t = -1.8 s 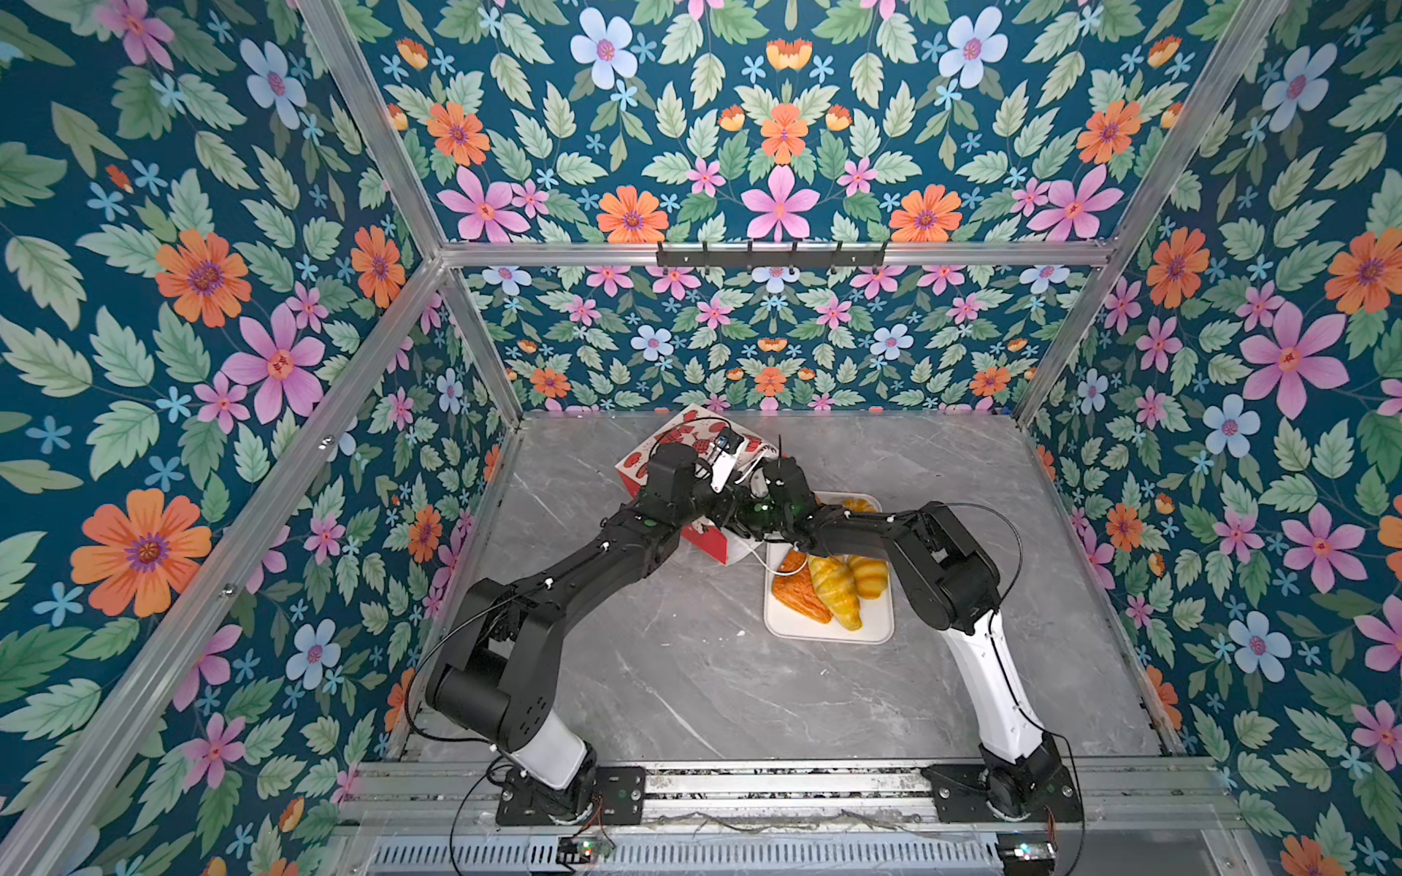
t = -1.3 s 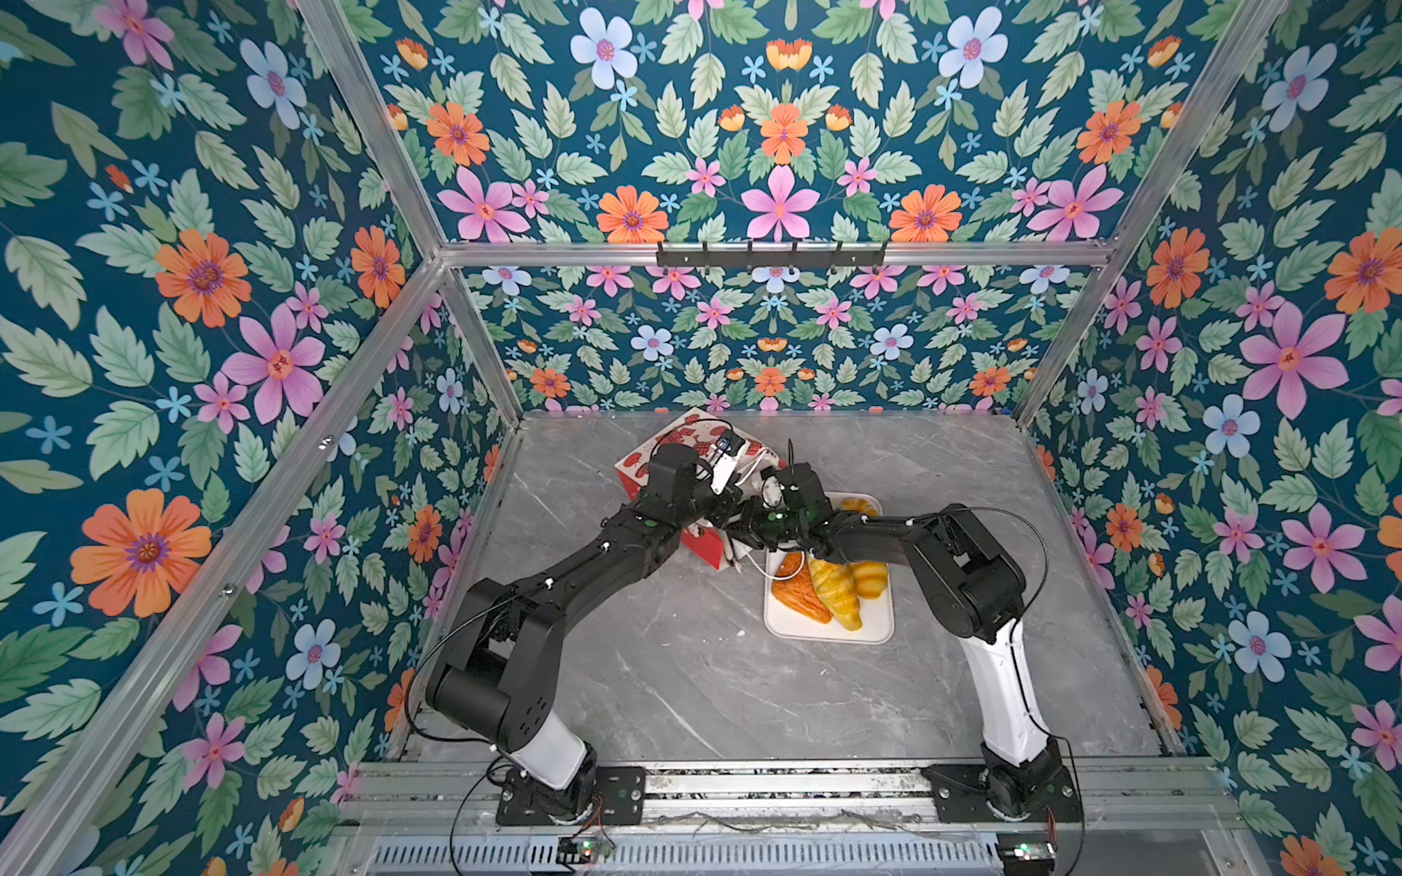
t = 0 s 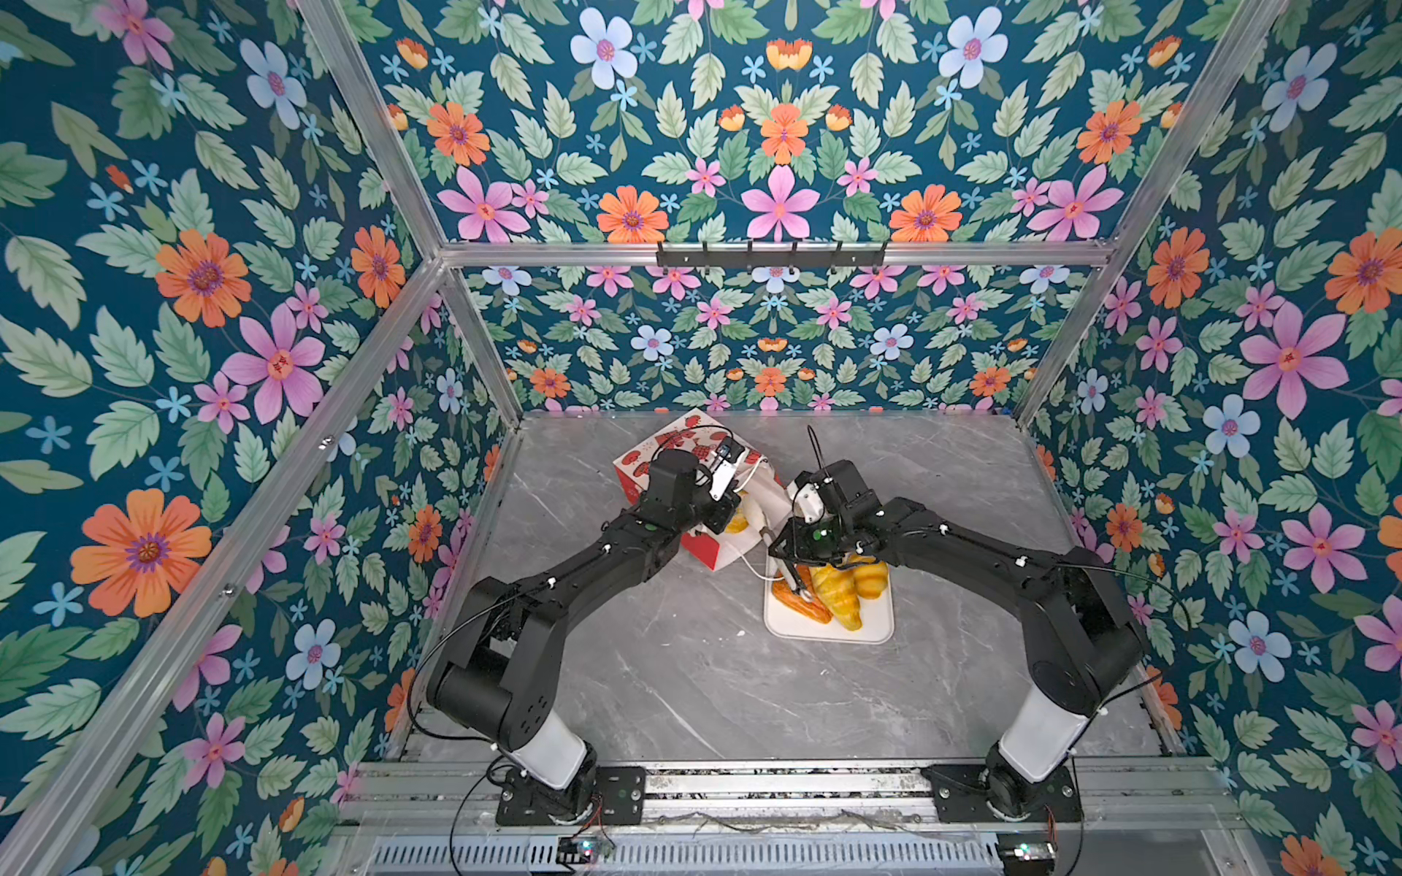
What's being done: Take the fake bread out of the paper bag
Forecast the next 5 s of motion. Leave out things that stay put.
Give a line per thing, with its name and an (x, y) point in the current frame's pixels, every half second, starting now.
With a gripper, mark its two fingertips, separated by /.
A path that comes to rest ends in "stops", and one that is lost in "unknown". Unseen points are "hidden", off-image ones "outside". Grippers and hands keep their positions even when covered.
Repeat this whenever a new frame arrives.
red and white paper bag: (697, 486) (683, 486) (666, 486) (645, 490) (642, 491) (642, 491) (642, 491) (642, 491) (650, 491) stops
ring-shaped bread: (736, 512) (766, 508) (795, 499) (789, 507) (791, 513) (794, 517) (800, 519) (800, 520) (800, 521) hidden (800, 521)
metal tongs with pale tips: (775, 532) (805, 532) (833, 526) (825, 520) (827, 524) (831, 528) (835, 529) (840, 523) (821, 522) (765, 529) (720, 523)
robot's left gripper: (735, 483)/(735, 483) (729, 481)/(729, 481) (703, 476)/(703, 476) (678, 479)/(678, 479) (677, 477)/(677, 477) (678, 478)/(678, 478) (678, 480)/(678, 480) (677, 480)/(677, 480) (682, 477)/(682, 477) stops
robot's right gripper: (771, 551)/(780, 552) (804, 556)/(815, 555) (833, 535)/(844, 534) (827, 532)/(839, 530) (832, 540)/(843, 537) (836, 544)/(848, 540) (834, 544)/(851, 539) (833, 542)/(855, 538) (840, 517)/(862, 515) (743, 541)/(760, 538) (716, 524)/(734, 524)

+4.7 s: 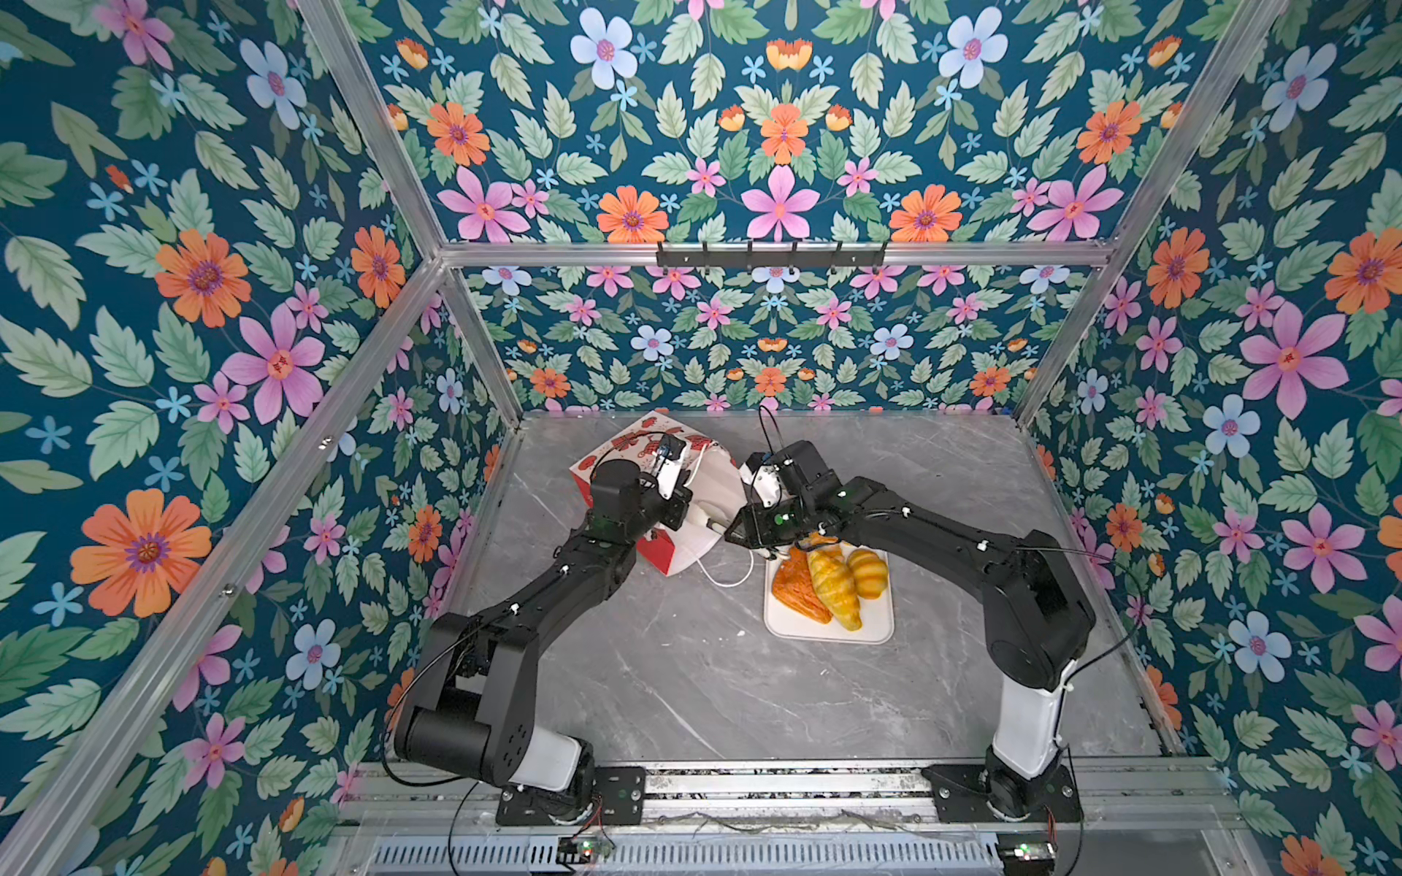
oblong golden pastry: hidden hidden hidden hidden (686, 504) (723, 501) (785, 490) (838, 512) (859, 530) stops
metal tongs with pale tips: (738, 532) (708, 517) (699, 515) (707, 521) (731, 525) (782, 536) (846, 538) (892, 564) stops
robot's right gripper: (727, 535)/(745, 533) (711, 521)/(729, 521) (705, 520)/(720, 521) (711, 527)/(717, 527) (733, 533)/(740, 533) (778, 544)/(786, 544) (840, 546)/(848, 546) (895, 577)/(905, 578) (906, 599)/(915, 600) (895, 586)/(904, 587) (892, 593)/(903, 594)

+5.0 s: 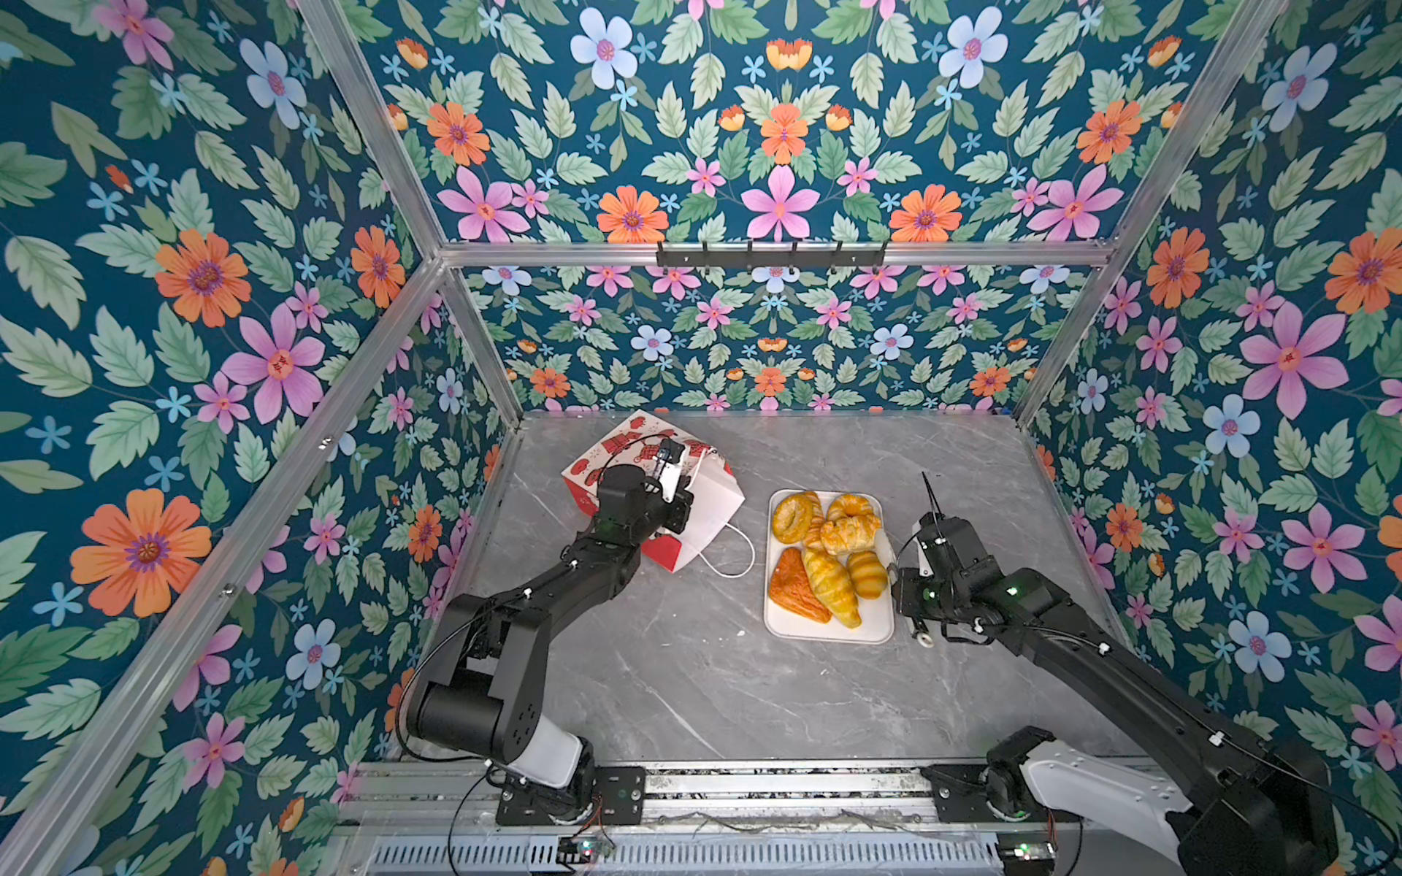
red and white paper bag: (655, 488) (657, 488) (657, 488) (683, 477) (709, 464) (726, 464) (719, 481) (712, 497) (691, 502) (679, 504) (677, 504)
metal tongs with pale tips: (896, 574) (900, 578) (927, 567) (942, 567) (935, 576) stops
robot's left gripper: (688, 479)/(688, 479) (689, 476)/(689, 476) (689, 474)/(689, 474) (683, 448)/(683, 448) (684, 428)/(684, 428) (691, 432)/(691, 432) (697, 448)/(697, 448) (683, 458)/(683, 458) (647, 460)/(675, 442) (621, 453)/(662, 430) (531, 443)/(590, 419)
robot's right gripper: (892, 592)/(902, 594) (889, 595)/(913, 598) (921, 580)/(944, 583) (939, 579)/(962, 585) (928, 574)/(974, 590) (934, 569)/(981, 585) (933, 571)/(981, 587) (932, 572)/(979, 587) (932, 572)/(979, 587) (932, 571)/(979, 587) (942, 561)/(989, 578)

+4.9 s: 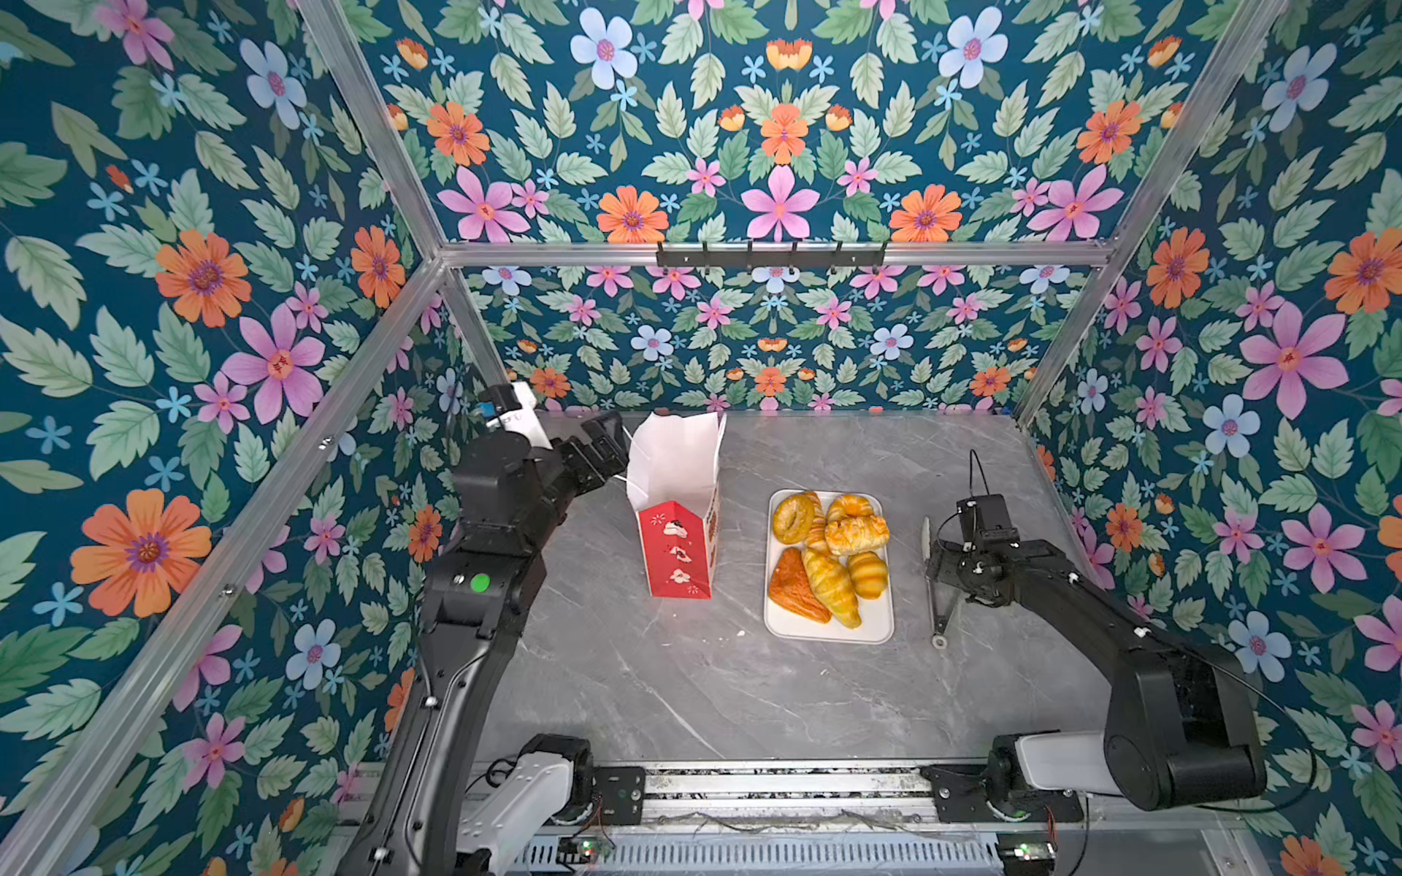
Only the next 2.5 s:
robot's left gripper: (564, 440)/(617, 416) (496, 538)/(555, 509) (515, 553)/(568, 531) (542, 539)/(594, 527) stops
robot's right gripper: (936, 567)/(984, 583) (955, 514)/(1013, 531) (944, 522)/(1000, 535) (929, 535)/(984, 539) (935, 531)/(989, 537) (946, 535)/(1000, 545)

